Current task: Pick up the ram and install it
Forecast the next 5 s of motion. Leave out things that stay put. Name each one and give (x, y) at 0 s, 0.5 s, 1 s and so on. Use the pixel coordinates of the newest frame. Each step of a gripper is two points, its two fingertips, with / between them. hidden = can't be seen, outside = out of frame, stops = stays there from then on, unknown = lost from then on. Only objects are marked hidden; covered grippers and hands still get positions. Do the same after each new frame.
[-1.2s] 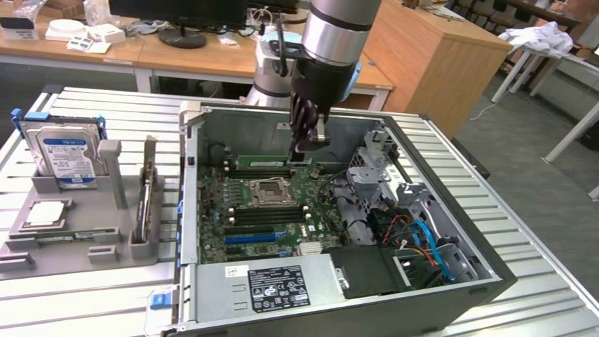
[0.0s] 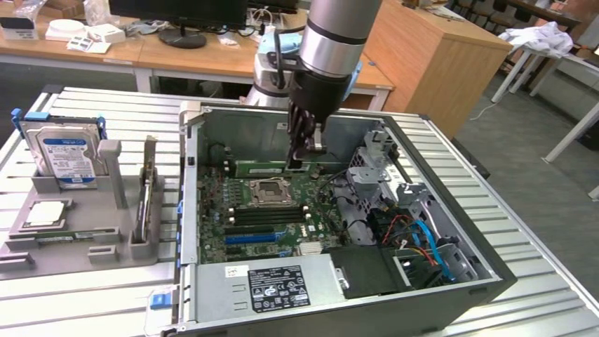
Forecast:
green RAM stick: (273, 168) (275, 169) (277, 170) (279, 171) (280, 171) (280, 171) (279, 172) (279, 176) (278, 180) (278, 184) (277, 188)
gripper: (292, 165)/(293, 166) (292, 166)/(292, 167) (294, 166)/(294, 167) (296, 167)/(297, 168) (297, 167)/(297, 168) (297, 167)/(297, 168) (296, 168)/(297, 168) (295, 171)/(296, 171) (294, 174)/(295, 175) (293, 178)/(293, 179) (292, 182)/(292, 183)

